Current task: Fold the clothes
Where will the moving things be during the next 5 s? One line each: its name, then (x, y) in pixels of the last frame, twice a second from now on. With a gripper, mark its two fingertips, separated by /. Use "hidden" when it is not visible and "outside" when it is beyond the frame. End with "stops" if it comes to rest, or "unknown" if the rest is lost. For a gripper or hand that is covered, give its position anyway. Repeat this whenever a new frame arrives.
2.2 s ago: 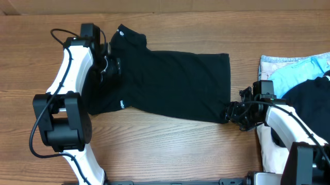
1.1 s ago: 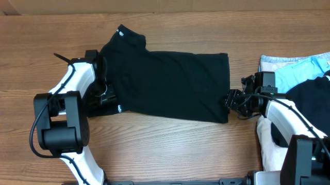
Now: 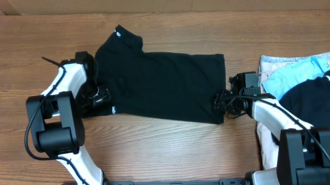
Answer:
robot's left gripper: (91, 111)/(107, 103) (85, 112)/(103, 104) (70, 117)/(91, 106) (70, 63)/(93, 53) (96, 34)/(119, 35) (99, 26)/(121, 28) (109, 31)/(120, 32) (115, 33)/(115, 33) (102, 26)/(120, 25) (106, 31)/(122, 30) (112, 33)/(117, 33)
robot's right gripper: (212, 101)/(221, 105) (217, 104)/(218, 104) (215, 87)/(227, 90) (214, 84)/(227, 87) (214, 89)/(227, 92) (214, 92)/(227, 97) stops

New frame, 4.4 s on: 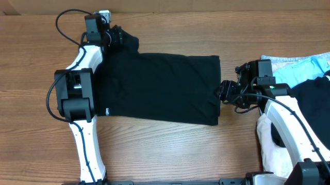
robot's left gripper: (105, 31)/(122, 30) (109, 33)/(120, 32) (111, 33)/(114, 33) (108, 34)/(111, 34) (110, 52)/(111, 52) (108, 50)/(111, 50) (108, 51)/(111, 51) (107, 53)/(112, 52) (99, 53)/(116, 51) (101, 52)/(115, 51) (102, 53)/(113, 52)
robot's right gripper: (215, 93)/(227, 98) (215, 93)/(227, 98) (215, 85)/(226, 89) (214, 74)/(224, 78) (219, 60)/(231, 65) (214, 59)/(225, 64) (208, 58)/(219, 62) (217, 57)/(218, 58) (218, 58)/(219, 58) stops

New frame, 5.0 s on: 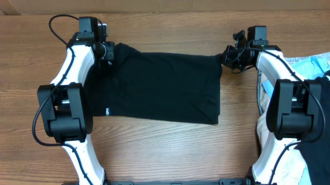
robot's left gripper: (102, 53)/(113, 52) (108, 56)/(109, 55) (97, 51)/(97, 51) (80, 69)/(94, 67) (101, 45)/(117, 45) (110, 60)/(121, 60) (109, 63)/(122, 64) (116, 70)/(121, 70) (116, 68)/(116, 68) (112, 59)/(112, 59) (103, 70)/(103, 70)
robot's right gripper: (218, 60)/(219, 60) (218, 59)/(219, 60) (218, 65)/(219, 65) (219, 73)/(220, 73) (220, 73)/(221, 73) (219, 73)/(221, 74) (219, 72)/(221, 73) (220, 73)/(221, 73) (220, 73)/(221, 73) (222, 70)/(224, 70) (221, 79)/(226, 80)

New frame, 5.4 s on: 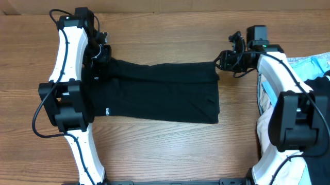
robot's right gripper: (214, 64)/(222, 65) (210, 70)/(219, 72) (210, 69)/(218, 70) (211, 69)/(212, 69) (210, 69)/(216, 70) (208, 68)/(211, 68) (206, 72)/(211, 73) (205, 72)/(205, 72) (208, 61)/(208, 61) (212, 74)/(212, 74) (215, 83)/(215, 83)

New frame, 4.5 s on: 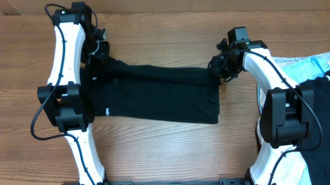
robot's left gripper: (105, 64)/(105, 64) (101, 69)/(101, 69) (102, 84)/(103, 84) (94, 80)/(102, 79) (90, 68)/(98, 66) (81, 68)/(96, 65) (91, 82)/(105, 79) (99, 92)/(100, 92) (96, 95)/(96, 95) (92, 94)/(93, 94) (85, 103)/(104, 98)
robot's right gripper: (212, 74)/(212, 74) (215, 83)/(215, 83) (212, 97)/(213, 97) (212, 91)/(225, 94) (212, 95)/(225, 101) (208, 95)/(220, 101) (207, 97)/(220, 104) stops

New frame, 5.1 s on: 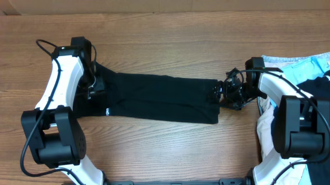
robot's left gripper: (87, 99)/(102, 95) (95, 96)/(111, 91) (108, 102)/(108, 102) (95, 96)/(105, 94) (106, 105)/(110, 104) (111, 100)/(111, 100) (102, 99)/(109, 97) (116, 104)/(116, 104) (112, 106)/(116, 104) (83, 101)/(97, 95) (94, 106)/(94, 106)

